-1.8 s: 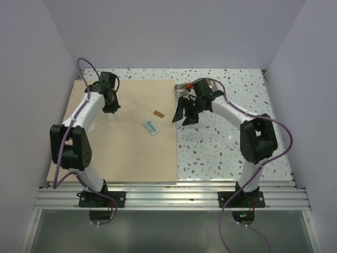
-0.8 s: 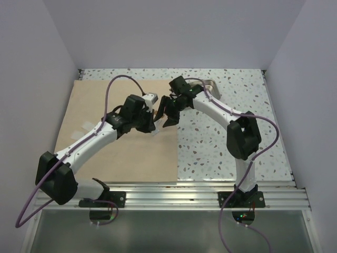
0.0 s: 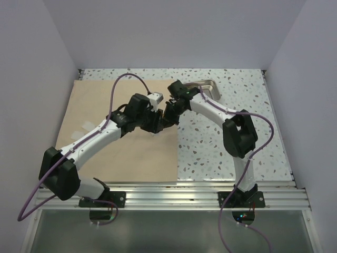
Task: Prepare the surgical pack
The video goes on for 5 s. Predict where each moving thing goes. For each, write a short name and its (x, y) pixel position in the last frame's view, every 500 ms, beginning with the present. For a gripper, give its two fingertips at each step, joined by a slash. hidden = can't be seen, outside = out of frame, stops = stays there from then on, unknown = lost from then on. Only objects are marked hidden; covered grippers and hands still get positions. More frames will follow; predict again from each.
robot's left gripper: (155, 125)/(162, 128) (127, 121)/(136, 120) (121, 124)/(130, 122) (119, 125)/(128, 123) (100, 128)/(109, 123) (88, 122)/(96, 118) (89, 128)/(95, 126) (90, 128)/(96, 126) (94, 127)/(94, 127) (72, 119)/(72, 119) (69, 134)/(69, 134)
robot's right gripper: (159, 128)/(159, 128) (195, 90)/(195, 90) (198, 91)/(198, 91) (200, 87)/(205, 91) (204, 87)/(210, 90) (177, 119)/(184, 119) (179, 120)/(187, 121) (178, 121)/(186, 121) (178, 122)/(185, 123) (175, 122)/(182, 124) (174, 123)/(181, 125)

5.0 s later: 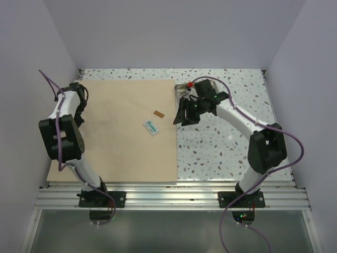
robot's left gripper: (69, 134)/(69, 134) (71, 137)/(71, 137) (73, 135)/(73, 135) (71, 132)/(71, 132) (68, 129)/(68, 129) (70, 132)/(70, 132) (73, 133)/(73, 133) (77, 133)/(77, 133) (80, 134)/(80, 134) (81, 134)/(81, 134) (79, 135)/(83, 134)

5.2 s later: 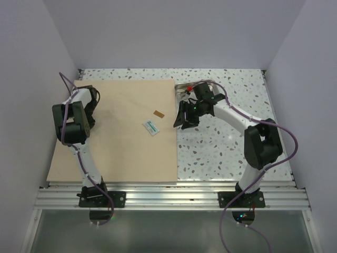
white gauze square: hidden hidden hidden hidden hidden hidden hidden (157, 120) (161, 123) (162, 125) (181, 106)
white gauze square: hidden hidden hidden hidden hidden hidden hidden (157, 120) (161, 123) (162, 125) (181, 106)
robot's left gripper: (79, 135)/(84, 134) (79, 134)/(85, 133) (80, 134)/(87, 132) (80, 134)/(85, 133) (81, 135)/(85, 134) (84, 135)/(84, 135) (114, 115)/(114, 115) (155, 122)/(155, 122) (159, 128)/(159, 128) (160, 129)/(160, 129) (142, 118)/(152, 120)
robot's right gripper: (174, 126)/(181, 128) (174, 126)/(181, 128) (174, 127)/(181, 129) (174, 127)/(181, 128) (174, 127)/(181, 129) (174, 127)/(181, 129) (171, 121)/(179, 124) (162, 115)/(170, 121) (157, 121)/(165, 126) (159, 130)/(159, 131) (170, 109)/(170, 109)

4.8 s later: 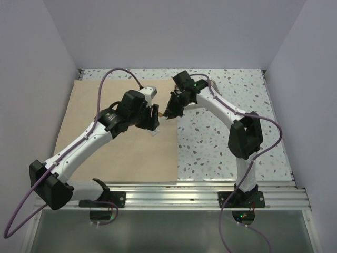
white gauze square: (163, 119) (199, 92) (200, 90) (202, 91) (204, 92) hidden hidden hidden hidden (204, 92) (204, 92)
white gauze square: (163, 119) (199, 92) (200, 90) (202, 91) (204, 92) hidden hidden hidden hidden (204, 92) (204, 92)
white and green packet: (151, 128) (151, 128) (151, 128) (151, 128) (151, 128) (151, 128) (151, 128) (153, 127) (155, 124) (161, 120) (164, 114)
robot's left gripper: (148, 121)/(158, 124) (139, 128)/(149, 129) (139, 127)/(148, 128) (139, 128)/(149, 129) (136, 126)/(145, 124) (143, 125)/(149, 123) (145, 131)/(148, 129) (150, 127)/(150, 127) (152, 121)/(152, 121) (159, 116)/(159, 116) (151, 114)/(158, 111)
robot's right gripper: (162, 119)/(162, 119) (196, 87)/(196, 87) (195, 84)/(197, 87) (198, 84)/(206, 91) (205, 79)/(219, 87) (185, 104)/(197, 108) (186, 108)/(199, 111) (183, 109)/(196, 112) (169, 112)/(178, 115) (159, 116)/(164, 119) (165, 111)/(165, 111)

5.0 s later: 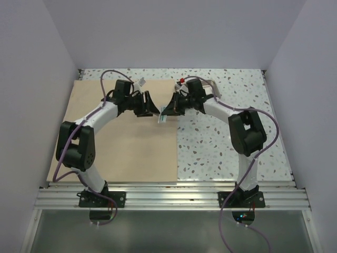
white and green packet: (163, 115) (179, 100) (186, 95) hidden hidden hidden hidden hidden (187, 96) stops
small brown bandage strip: (158, 114) (158, 114) (158, 114) (158, 114) (158, 114) (158, 114) (158, 113) (161, 110) (188, 89) (190, 92) (191, 94)
robot's left gripper: (153, 114)/(159, 112) (145, 112)/(152, 109) (147, 107)/(156, 104) (151, 110)/(157, 110) (150, 115)/(154, 114) (150, 115)/(153, 115) (150, 116)/(153, 115) (147, 116)/(150, 115) (140, 117)/(143, 116) (140, 117)/(144, 117) (136, 118)/(140, 118)
robot's right gripper: (163, 114)/(163, 114) (190, 88)/(190, 88) (186, 91)/(192, 98) (180, 92)/(188, 96) (164, 111)/(168, 113) (163, 115)/(166, 116) (161, 114)/(164, 115) (162, 112)/(162, 112) (190, 88)/(190, 88) (193, 90)/(199, 94) (207, 93)/(214, 98)

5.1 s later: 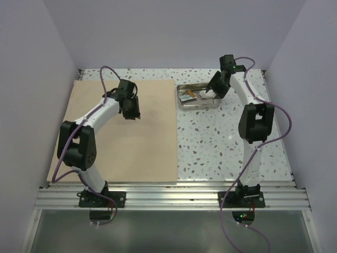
white gauze square: (206, 94) (206, 94) (199, 95) (192, 92) (180, 87) (145, 102) (129, 118) (127, 122) stops
white gauze square: (206, 94) (206, 94) (199, 95) (192, 92) (180, 87) (145, 102) (129, 118) (127, 122) stops
white gauze square: (206, 94) (206, 94) (199, 95) (192, 92) (180, 87) (145, 102) (129, 118) (127, 122) stops
white and green packet: (187, 97) (187, 97) (187, 105) (183, 107) (171, 104) (139, 121) (124, 136) (121, 139) stops
small brown bandage strip: (191, 94) (191, 94) (188, 99) (178, 102) (167, 99) (134, 118) (116, 137) (112, 142) stops
steel instrument tray: (199, 96) (199, 96) (194, 100) (187, 98) (176, 93) (143, 108) (126, 124) (124, 128) stops
robot's left gripper: (136, 118)/(140, 118) (130, 115)/(135, 114) (125, 114)/(130, 113) (123, 112)/(129, 111) (122, 112)/(128, 110) (116, 112)/(122, 111) (109, 119)/(115, 117) (108, 123)/(114, 122) (107, 123)/(114, 121) (108, 122)/(115, 120) (109, 120)/(117, 117)
robot's right gripper: (207, 93)/(214, 98) (207, 101)/(214, 106) (208, 105)/(210, 106) (205, 103)/(205, 103) (191, 98)/(191, 99) (168, 105)/(168, 105) (141, 126)/(141, 126) (137, 126)/(143, 130) (153, 108)/(167, 108) (153, 109)/(164, 104) (158, 113)/(169, 108)

